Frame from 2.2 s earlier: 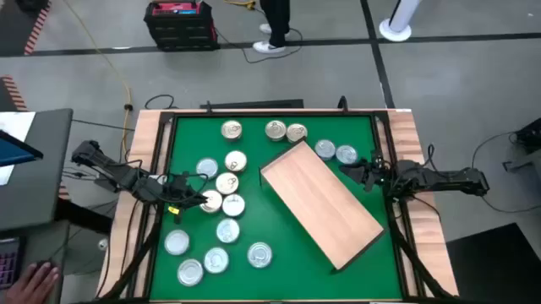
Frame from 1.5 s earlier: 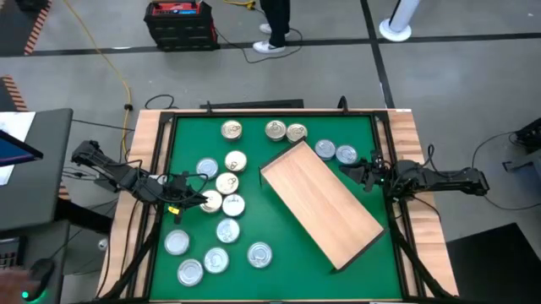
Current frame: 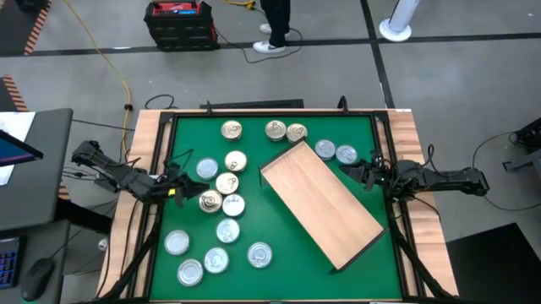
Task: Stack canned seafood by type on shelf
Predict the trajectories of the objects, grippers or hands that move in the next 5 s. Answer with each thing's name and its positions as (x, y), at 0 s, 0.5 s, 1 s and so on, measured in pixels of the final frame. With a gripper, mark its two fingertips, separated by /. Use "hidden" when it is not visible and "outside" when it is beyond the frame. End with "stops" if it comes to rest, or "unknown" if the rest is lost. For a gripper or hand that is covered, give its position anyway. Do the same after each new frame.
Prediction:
gold pull-tab can: (211, 201) (211, 201) (211, 201) (211, 201) (211, 201) (211, 201) (211, 201) (209, 199) (204, 192) (200, 187) (199, 187)
robot's left gripper: (209, 185)/(209, 186) (203, 166)/(203, 166) (199, 163)/(199, 163) (187, 171)/(187, 172) (187, 195)/(188, 196) (188, 188)/(193, 191) (196, 196)/(200, 199) (197, 194)/(198, 195) (189, 190)/(189, 190) (185, 179)/(186, 179) (192, 173)/(204, 177)
robot's right gripper: (339, 168)/(339, 166) (345, 158)/(343, 158) (356, 136)/(357, 136) (336, 121)/(339, 121) (301, 120)/(304, 118) (291, 127)/(294, 124) (288, 134)/(291, 130) (288, 140)/(291, 136) (286, 140)/(289, 135) (281, 138)/(284, 134) (282, 134)/(285, 129)

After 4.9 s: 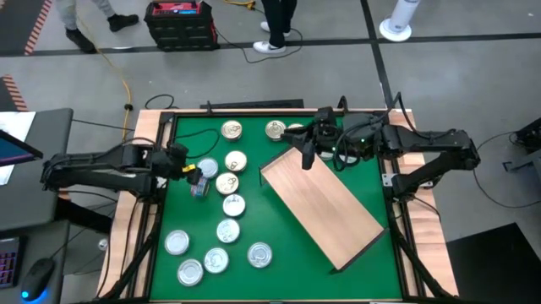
gold pull-tab can: (200, 187) (198, 187) (191, 188) (192, 188) (194, 188) (205, 199) (213, 204) (211, 207) (212, 207) (217, 206) (233, 204)
robot's left gripper: (192, 171)/(202, 174) (188, 178)/(203, 183) (187, 180)/(201, 186) (190, 191)/(197, 202) (193, 191)/(194, 197) (200, 212)/(200, 212) (199, 207)/(200, 208) (203, 193)/(207, 208) (202, 201)/(202, 214) (212, 203)/(212, 212) (221, 203)/(221, 211)

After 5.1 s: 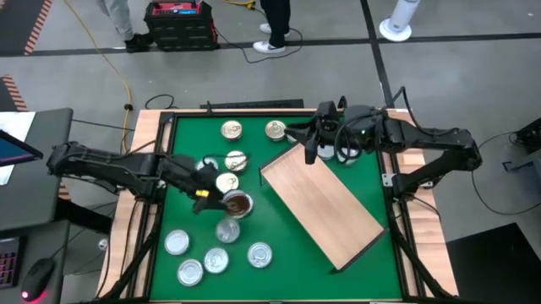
gold pull-tab can: (237, 203) (266, 190) (286, 184) (296, 186) stops
silver can: (227, 231) (227, 231) (227, 231) (227, 231) (227, 231) (227, 231) (227, 231) (227, 231) (227, 231) (226, 226) (225, 219)
robot's left gripper: (229, 200)/(229, 207) (266, 184)/(268, 183) (278, 188)/(282, 186) (288, 188)/(295, 188) (285, 180)/(292, 184) (270, 171)/(274, 183) (211, 198)/(215, 208) (213, 209)/(217, 214) (217, 216)/(222, 221) (217, 216)/(218, 217) (205, 206)/(205, 206)
robot's right gripper: (286, 129)/(289, 124) (294, 119)/(297, 115) (302, 123)/(304, 117) (302, 125)/(303, 119) (303, 120)/(304, 114) (303, 121)/(303, 115) (294, 125)/(296, 119) (279, 131)/(281, 126) (289, 127)/(291, 122) (292, 129)/(294, 124) (291, 136)/(293, 130)

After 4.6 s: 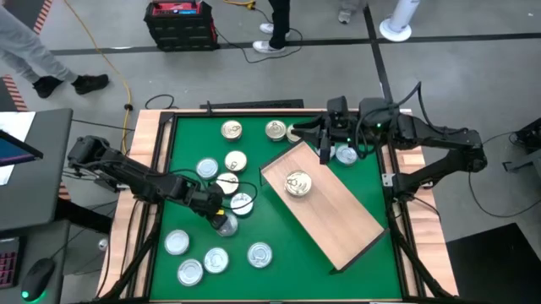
silver can: (226, 225) (225, 217) (222, 216) (219, 215) (216, 215) (219, 218) (222, 222) (225, 226) (216, 217) stops
robot's left gripper: (216, 215)/(217, 215) (203, 200)/(203, 200) (217, 209)/(221, 214) (216, 213)/(219, 218) (209, 209)/(209, 209) (206, 200)/(207, 200) (219, 207)/(222, 212) (217, 216)/(217, 216) (201, 203)/(201, 203) (206, 200)/(207, 201) (206, 206)/(214, 216)
robot's right gripper: (292, 130)/(293, 125) (291, 136)/(293, 130) (290, 131)/(292, 125) (287, 138)/(288, 132) (287, 143)/(288, 137) (287, 144)/(288, 138) (287, 138)/(289, 132) (287, 138)/(289, 133) (287, 137)/(288, 131) (287, 134)/(289, 128) (287, 131)/(290, 125)

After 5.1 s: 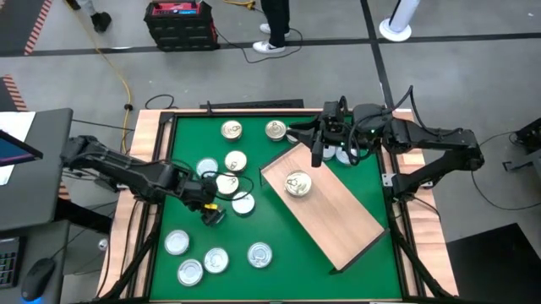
gold pull-tab can: (298, 183) (298, 183) (298, 183) (298, 183) (298, 183) (298, 183) (298, 183) (305, 197) (308, 201) stops
silver can: (215, 215) (214, 216) (214, 217) (211, 215) (227, 183) (266, 161) (287, 163) (291, 166) (296, 174) stops
robot's left gripper: (207, 206)/(215, 217) (209, 203)/(218, 215) (208, 203)/(216, 214) (206, 203)/(210, 210) (223, 182)/(223, 190) (264, 157)/(263, 165) (284, 159)/(281, 165) (289, 165)/(284, 169) (295, 173)/(291, 179) (295, 166)/(289, 178) (278, 171)/(272, 187)
robot's right gripper: (287, 131)/(290, 125) (287, 131)/(290, 125) (287, 131)/(290, 125) (287, 136)/(289, 130) (295, 124)/(297, 118) (298, 124)/(300, 119) (310, 129)/(312, 124) (310, 135)/(312, 129) stops

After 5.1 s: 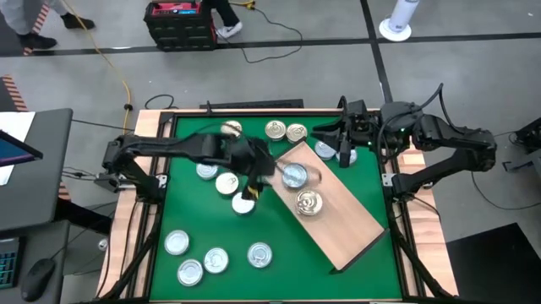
silver can: (207, 169) (207, 169) (207, 169) (207, 169) (207, 169) (207, 169) (206, 175) (206, 186) (206, 188) (207, 191) (209, 197)
robot's left gripper: (274, 167)/(271, 184) (241, 155)/(246, 168) (208, 153)/(216, 158) (197, 153)/(202, 157) (197, 156)/(200, 158) (198, 157)/(200, 158) (205, 170)/(206, 172) (206, 169)/(208, 176) (203, 169)/(206, 180) (201, 174)/(202, 178) (203, 191)/(203, 191)
robot's right gripper: (312, 133)/(314, 128) (311, 133)/(313, 128) (303, 134)/(305, 129) (302, 135)/(304, 129) (301, 133)/(303, 128) (300, 132)/(302, 127) (299, 133)/(301, 127) (299, 133)/(301, 128) stops

